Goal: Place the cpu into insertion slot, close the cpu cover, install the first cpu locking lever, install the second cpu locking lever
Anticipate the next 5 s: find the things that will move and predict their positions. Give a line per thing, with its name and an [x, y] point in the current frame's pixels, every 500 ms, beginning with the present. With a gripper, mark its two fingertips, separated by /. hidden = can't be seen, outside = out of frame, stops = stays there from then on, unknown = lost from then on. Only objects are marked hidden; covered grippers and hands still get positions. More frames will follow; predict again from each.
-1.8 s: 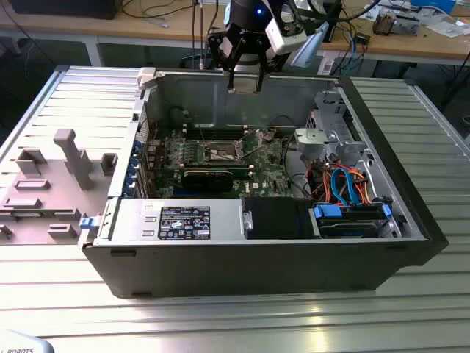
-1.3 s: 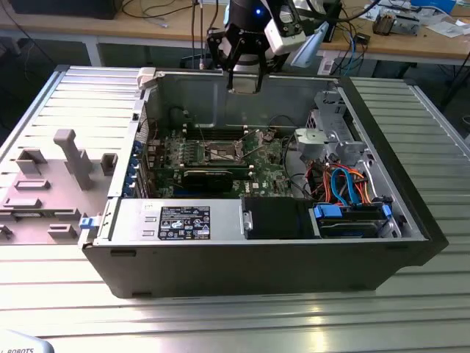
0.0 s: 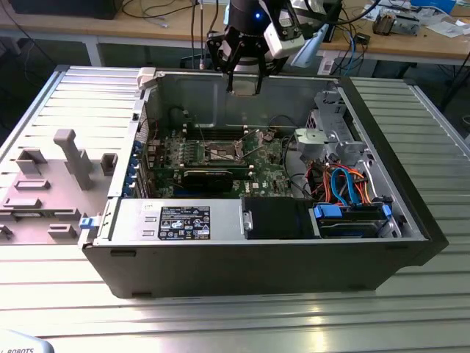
silver square CPU: [244, 88] [244, 89] [243, 90] [243, 91] [243, 92] [243, 97] [242, 99] [242, 100] [242, 100] stops
gripper: [255, 92]/[231, 91] [255, 93]/[231, 92] [255, 93]/[231, 92] [254, 95]/[231, 94] [254, 96]/[231, 95] [254, 100]/[231, 98] [253, 103]/[231, 101] [253, 103]/[231, 102] [253, 104]/[231, 103] [253, 105]/[230, 103] [252, 110]/[230, 108]

